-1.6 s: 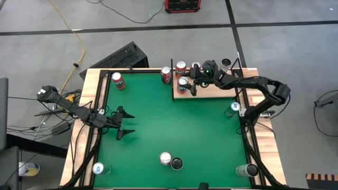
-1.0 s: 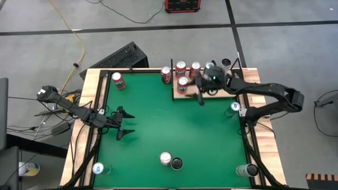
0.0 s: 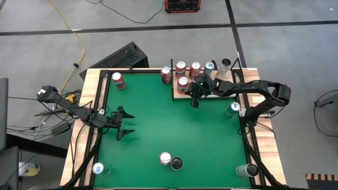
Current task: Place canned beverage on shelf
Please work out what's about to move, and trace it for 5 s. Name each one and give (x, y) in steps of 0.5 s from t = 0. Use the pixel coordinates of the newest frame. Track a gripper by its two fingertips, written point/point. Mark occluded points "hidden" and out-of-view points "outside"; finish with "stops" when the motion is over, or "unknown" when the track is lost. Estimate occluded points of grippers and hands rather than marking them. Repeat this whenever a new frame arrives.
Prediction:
robot's left gripper: (135, 118)/(135, 130) (135, 118)/(135, 130) (135, 118)/(135, 130) (135, 118)/(135, 130) (135, 118)/(135, 130) (135, 118)/(135, 130) (135, 118)/(135, 130) (135, 118)/(135, 130) (135, 118)/(135, 130) (136, 117)/(136, 129) (135, 112)/(137, 122)
robot's right gripper: (185, 94)/(185, 93) (184, 89)/(184, 88) (187, 87)/(187, 87) (185, 85)/(185, 85) (183, 88)/(183, 88) (182, 84)/(182, 84) (183, 81)/(183, 81) (183, 82)/(183, 82) (187, 100)/(187, 100) (190, 131)/(190, 131) (193, 139)/(193, 138)

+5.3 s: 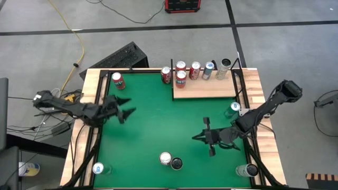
robot's left gripper: (132, 98)/(136, 108) (118, 78)/(129, 82) (141, 70)/(150, 76) (162, 68)/(168, 77) (165, 66)/(170, 76) (163, 67)/(168, 77) (159, 109)/(156, 123) (170, 147)/(165, 163) (173, 151)/(168, 166) stops
robot's right gripper: (192, 138)/(192, 138) (193, 137)/(193, 137) (192, 135)/(192, 134) (192, 133)/(192, 133) (192, 131)/(192, 131) (191, 129)/(191, 128) (189, 131)/(189, 130) (191, 140)/(191, 140) (193, 142)/(193, 142) stops

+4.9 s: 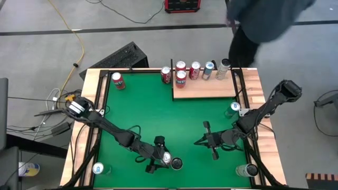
red Coca-Cola can: (165, 159) (165, 150) (165, 141) (176, 119) (189, 107) stops
robot's left gripper: (170, 153)/(166, 167) (171, 154)/(167, 165) (169, 140)/(167, 151) (178, 105)/(180, 115) (191, 99)/(194, 108) (193, 99)/(196, 108) (192, 97)/(197, 109) (189, 86)/(193, 99) (144, 87)/(151, 101) (133, 97)/(135, 109) (131, 98)/(133, 110)
robot's right gripper: (194, 144)/(194, 144) (194, 144)/(194, 143) (194, 144)/(194, 143) (194, 144)/(194, 143) (195, 143)/(194, 142) (196, 143)/(196, 143) (196, 143)/(196, 143) (195, 142)/(195, 141) (191, 129)/(191, 128) (188, 124)/(188, 123) (190, 111)/(191, 111)

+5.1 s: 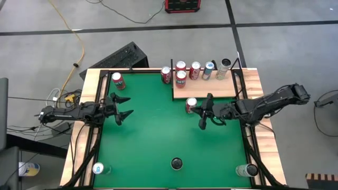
robot's right gripper: (191, 109)/(191, 109) (190, 108)/(191, 107) (190, 104)/(191, 103) (194, 100)/(197, 94) (192, 103)/(196, 94) (191, 103)/(195, 94) (190, 105)/(194, 94) (189, 105)/(193, 95) stops

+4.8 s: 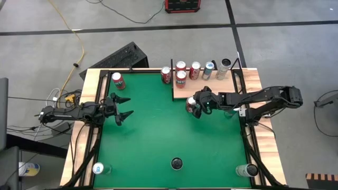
red Coca-Cola can: (191, 105) (191, 102) (191, 97) (195, 88) (195, 86) (194, 85) (196, 83) stops
robot's right gripper: (188, 105)/(193, 96) (189, 105)/(193, 96) (190, 96)/(194, 88) (192, 87)/(198, 80) (193, 85)/(199, 78) (192, 84)/(198, 77) (193, 82)/(199, 74) (191, 82)/(198, 74) (192, 83)/(198, 74) (192, 80)/(199, 72) (195, 94)/(199, 85)

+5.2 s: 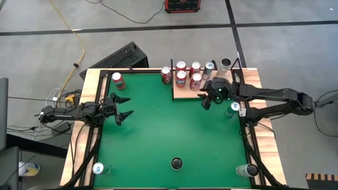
robot's left gripper: (131, 99)/(134, 111) (131, 99)/(134, 111) (131, 99)/(134, 111) (131, 99)/(134, 111) (131, 99)/(134, 111) (131, 99)/(134, 111) (131, 99)/(134, 111) (132, 101)/(133, 110) (132, 112)/(125, 121) (132, 128)/(131, 143) (120, 146)/(122, 162)
robot's right gripper: (197, 95)/(199, 90) (199, 90)/(199, 90) (198, 85)/(198, 85) (196, 86)/(196, 86) (195, 81)/(195, 81) (194, 99)/(194, 99) (197, 119)/(197, 118) (203, 139)/(203, 139) (205, 138)/(205, 137) (202, 132)/(202, 132) (201, 134)/(201, 134)

